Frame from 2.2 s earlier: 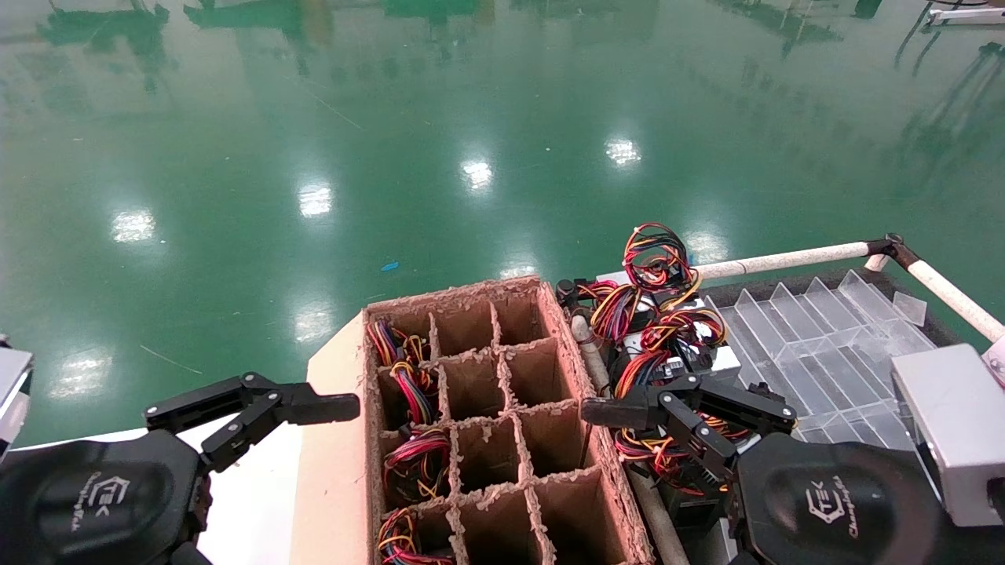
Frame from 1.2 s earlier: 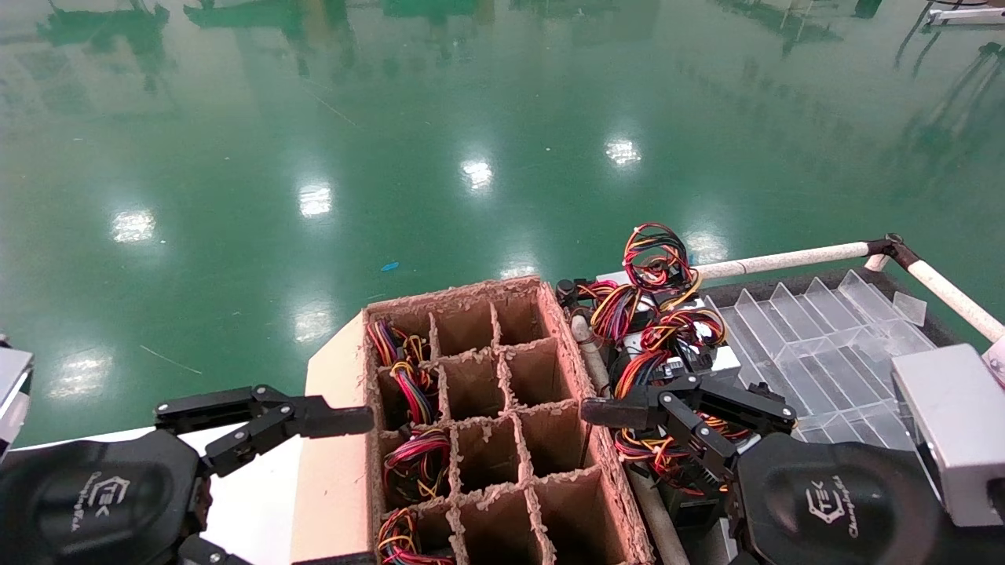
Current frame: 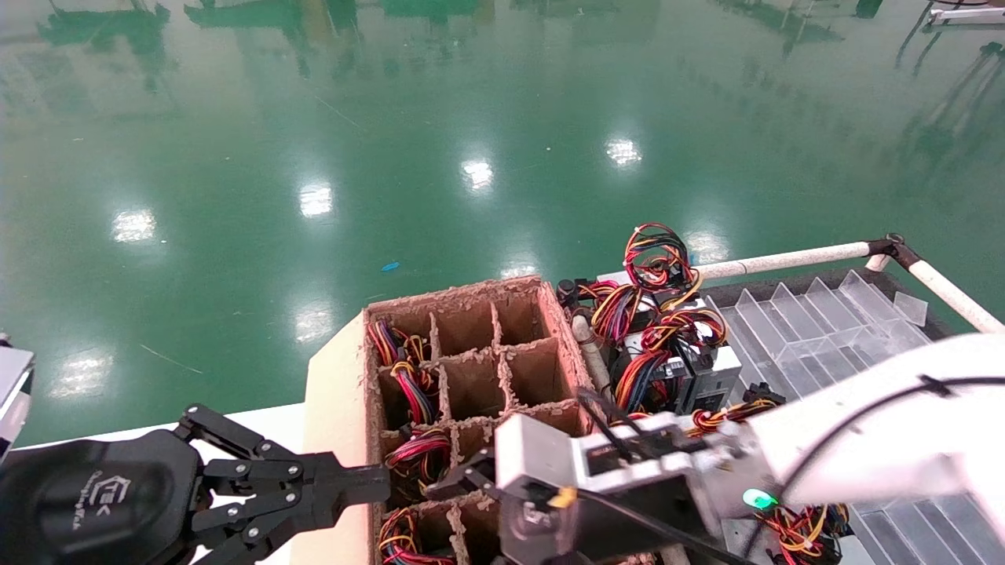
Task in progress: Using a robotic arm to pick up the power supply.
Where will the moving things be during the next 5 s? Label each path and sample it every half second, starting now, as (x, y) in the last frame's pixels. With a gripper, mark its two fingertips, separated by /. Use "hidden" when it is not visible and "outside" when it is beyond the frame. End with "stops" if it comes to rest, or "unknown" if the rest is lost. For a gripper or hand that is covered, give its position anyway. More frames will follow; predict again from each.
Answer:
grey power supply with coloured cables: (413, 549) (413, 549) (413, 549) (410, 547) (419, 524) (514, 400) (629, 253) (731, 174) (769, 209) (741, 247) (723, 261)
left gripper: (388, 477)/(388, 490) (388, 466)/(389, 501) (388, 456)/(389, 512) (377, 427)/(378, 549) (362, 411)/(360, 563) stops
right gripper: (426, 493)/(443, 563) (411, 514)/(426, 563) (396, 536)/(410, 563) (395, 544)/(402, 559) (403, 467)/(407, 479) (506, 313)/(508, 325) (631, 145)/(633, 157) (740, 55)/(742, 66) (776, 100)/(777, 109) (740, 155)/(740, 165) (724, 176)/(724, 186)

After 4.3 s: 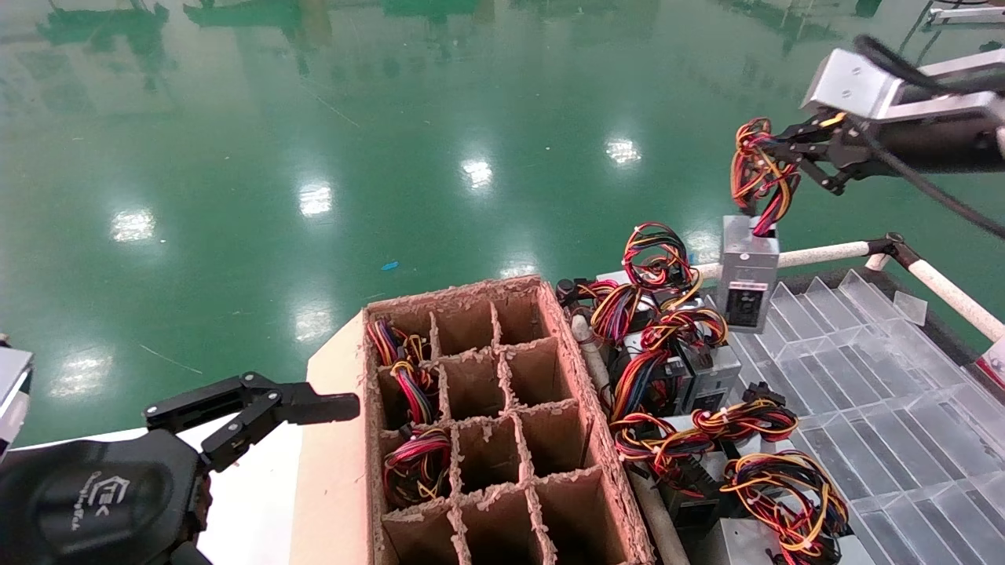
grey power supply with coloured cables: (754, 240) (721, 257) (726, 265) (738, 254) (732, 259) (734, 268) (744, 275) (744, 278) (760, 284) (775, 293) (768, 261)
right gripper: (755, 143)/(755, 152) (718, 174)/(718, 184) (735, 179)/(733, 189) (752, 167)/(750, 176) (755, 176)/(754, 185) (775, 191)/(773, 201) (800, 206)/(797, 215) (800, 215)/(797, 224) (825, 225)/(821, 235) (844, 228)/(840, 237) (807, 177)/(803, 186)

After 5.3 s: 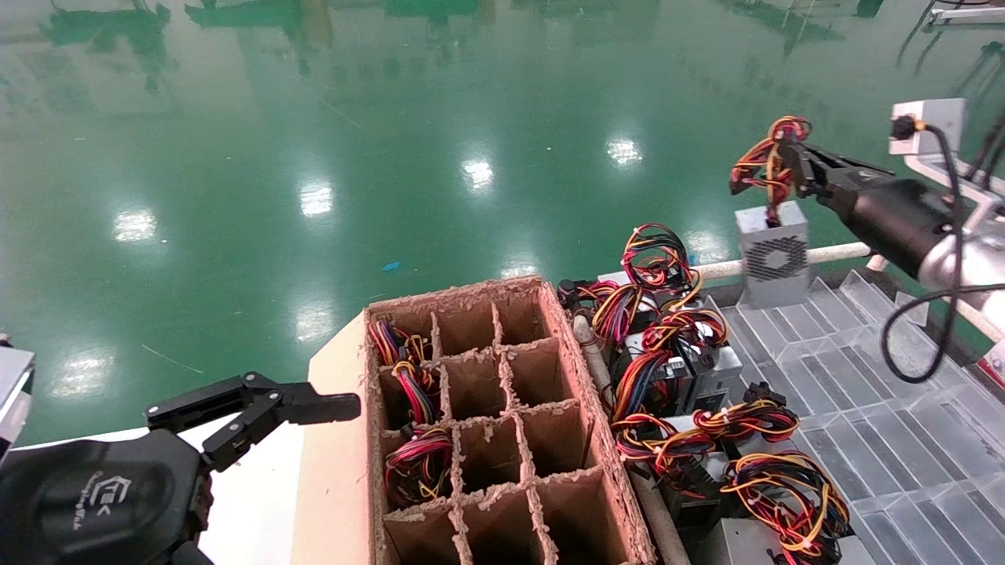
grey power supply with coloured cables: (773, 228) (715, 250) (722, 257) (735, 265) (750, 279) (773, 295) (776, 299) (754, 293) (731, 288) (720, 288) (716, 292)
right gripper: (782, 141)/(777, 151) (742, 166)/(738, 175) (742, 177)/(737, 186) (774, 192)/(770, 202) (807, 215)/(804, 224) (839, 231)/(836, 240) (844, 231)/(841, 241) (803, 225)/(801, 235) (762, 219)/(760, 228) (756, 214)/(739, 231) (772, 209)/(729, 240)

